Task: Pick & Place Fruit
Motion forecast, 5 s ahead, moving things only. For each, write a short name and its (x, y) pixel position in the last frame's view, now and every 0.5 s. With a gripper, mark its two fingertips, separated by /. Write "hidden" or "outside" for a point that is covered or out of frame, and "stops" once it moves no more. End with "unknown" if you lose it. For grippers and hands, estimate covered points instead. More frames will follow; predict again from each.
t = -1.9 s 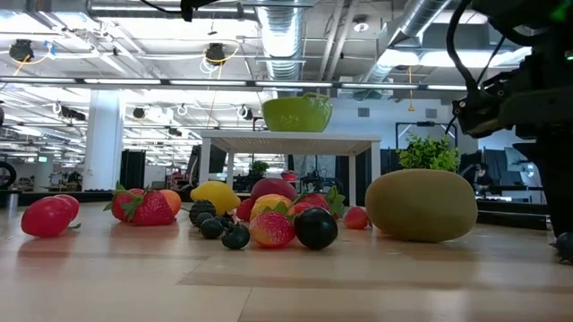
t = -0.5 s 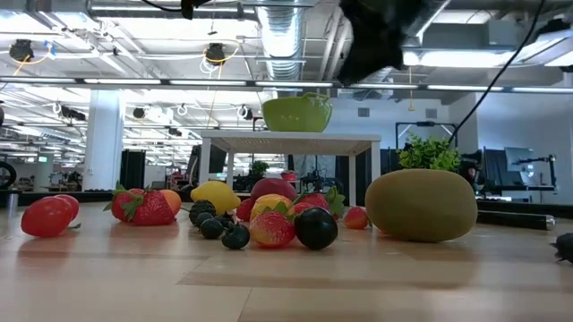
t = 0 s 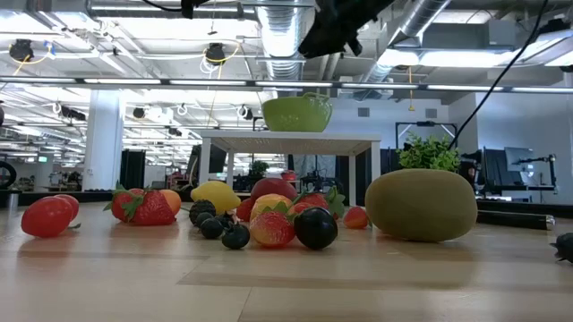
robot's right gripper: (298, 56)/(304, 60) (295, 98)/(301, 101) (301, 111)/(306, 113) (299, 108)/(306, 111) (300, 65)/(307, 71) (359, 47)/(360, 57) outside (390, 44)/(385, 67) (424, 133)/(419, 143) (425, 158)/(420, 161) (430, 180)/(422, 180)

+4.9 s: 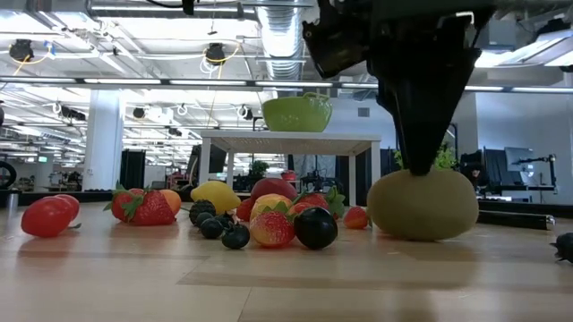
brown kiwi: (423, 205) (426, 205) (433, 203) (439, 201) (446, 184) (392, 91) (310, 49) (303, 73) (305, 98) hidden hidden
robot's right gripper: (422, 171)/(416, 171) (430, 224)/(423, 217) (437, 235)/(427, 227) (441, 234)/(433, 228) (466, 210)/(451, 209) (384, 97)/(381, 115) (287, 44)/(295, 59) (289, 76)/(298, 86) (287, 94)/(298, 104) (287, 77)/(299, 89) (293, 31)/(302, 49)

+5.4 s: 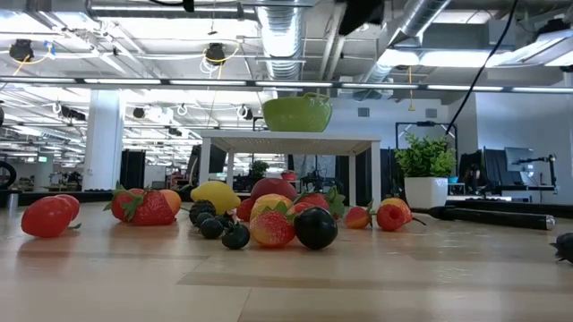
orange-red cherry with stem: (396, 212) (396, 212) (396, 212) (396, 212) (396, 212) (396, 212) (399, 212) (385, 183) (342, 109) (303, 39) (299, 61)
small strawberry with leaves: (358, 217) (358, 217) (358, 217) (358, 217) (358, 217) (358, 217) (359, 216) (345, 180) (309, 93) (279, 13) (282, 39)
robot's right gripper: (341, 3)/(345, 34) outside/(359, 23) (395, 111)/(377, 118) (410, 174)/(382, 170) (405, 213)/(377, 204) (407, 229)/(383, 219) (403, 228)/(392, 224) (406, 228)/(394, 224) (363, 137)/(358, 139) (293, 37)/(296, 43) (292, 81)/(296, 84)

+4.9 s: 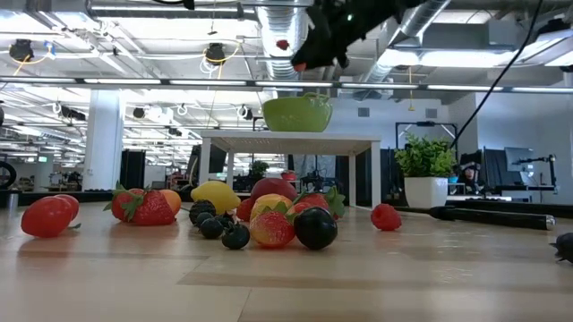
orange-red cherry with stem: (300, 65) (295, 42) (346, 106) (389, 163) (401, 193) (408, 212) (408, 212) (410, 212) (412, 212) (370, 160) (273, 61)
small strawberry with leaves: (283, 45) (279, 15) (315, 95) (345, 165) (354, 196) (360, 214) stops
robot's right gripper: (291, 67)/(295, 71) (286, 37)/(288, 44) (338, 48)/(336, 62) (396, 189)/(392, 191) (411, 223)/(403, 222) (432, 222)/(414, 219) (416, 224)/(401, 221) (411, 224)/(401, 222) (413, 223)/(406, 222) (376, 172)/(373, 174) (265, 59)/(267, 66)

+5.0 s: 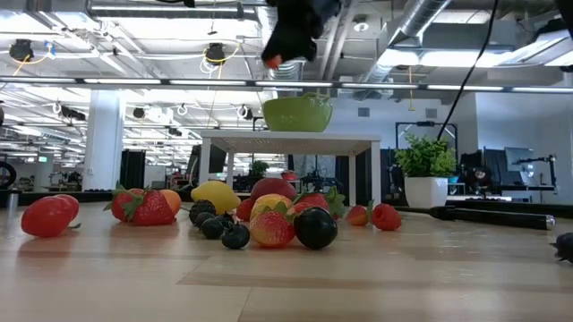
orange-red cherry with stem: (273, 61) (280, 64) (291, 81) hidden hidden hidden hidden hidden hidden hidden hidden
robot's right gripper: (265, 59)/(267, 66) (270, 61)/(273, 66) (284, 82)/(288, 86) (294, 106)/(299, 109) (297, 111)/(302, 114) (294, 110)/(302, 114) (277, 76)/(284, 82) (297, 63)/(299, 72) (301, 38)/(300, 51) (367, 92)/(364, 105) (394, 146)/(386, 154)

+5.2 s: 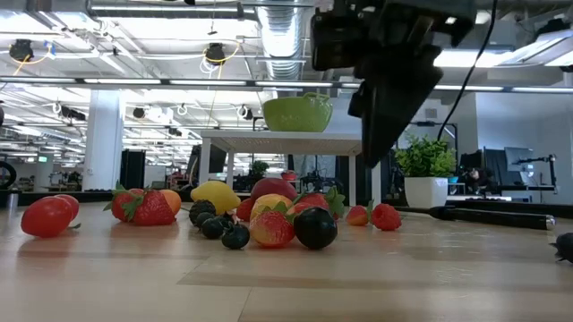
red raspberry: (386, 217) (386, 217) (382, 216) (381, 216) (381, 216) (381, 216) (332, 142) (269, 51) (279, 54) (310, 85) (315, 99)
robot's right gripper: (379, 158)/(372, 166) (387, 192)/(379, 196) (381, 211)/(375, 213) (385, 237)/(378, 236) (380, 229)/(375, 229) (380, 227)/(375, 227) (331, 133)/(328, 140) (263, 49)/(263, 56) (273, 55)/(276, 59) (303, 87)/(306, 90) (310, 99)/(313, 102)

